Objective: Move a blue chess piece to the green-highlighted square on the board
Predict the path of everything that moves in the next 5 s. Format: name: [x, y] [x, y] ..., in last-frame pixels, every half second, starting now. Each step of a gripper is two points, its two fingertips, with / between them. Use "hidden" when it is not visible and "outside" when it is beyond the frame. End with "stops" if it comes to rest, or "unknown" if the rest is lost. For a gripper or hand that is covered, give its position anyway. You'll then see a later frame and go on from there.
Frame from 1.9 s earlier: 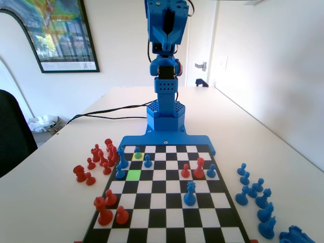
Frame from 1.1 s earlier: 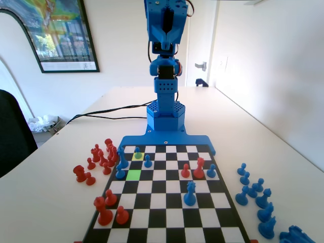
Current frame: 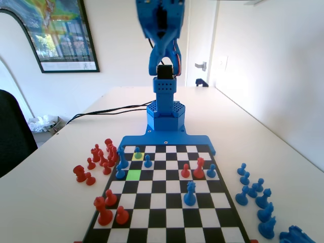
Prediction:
gripper: [157, 74]/[157, 74] [131, 104]/[131, 104] [127, 132]/[131, 132] [131, 146]/[136, 146] [133, 152]/[138, 152] [137, 156]/[142, 156] [139, 158]/[144, 158] [137, 161]/[142, 161] [133, 164]/[138, 164] [135, 165]/[140, 165] [135, 165]/[137, 164]

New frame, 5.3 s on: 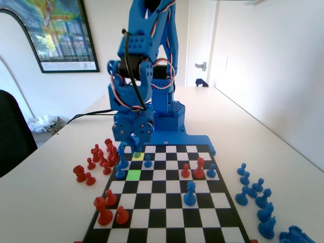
blue pawn: [137, 152] [136, 161] [135, 170] [134, 172] [133, 172] [132, 168] [131, 169] [133, 176] [134, 176] [133, 175] [133, 172]
gripper: [135, 163]/[136, 163] [137, 173]/[139, 173] [133, 186]/[134, 186] [133, 186]/[134, 186] [133, 185]/[145, 185] [132, 177]/[134, 177] [131, 182]/[133, 182] [132, 186]/[134, 186] [132, 187]/[134, 187] [133, 183]/[134, 183] [132, 180]/[138, 180]

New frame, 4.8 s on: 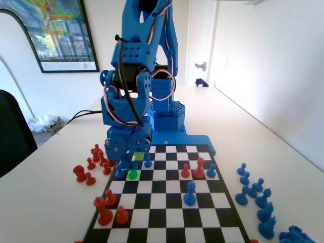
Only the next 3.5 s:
gripper: [131, 183]/[132, 182] [134, 179]/[141, 179] [131, 177]/[138, 177] [138, 140]/[138, 140] [162, 81]/[162, 81] [165, 71]/[165, 71] [164, 62]/[164, 62] [164, 62]/[164, 62]

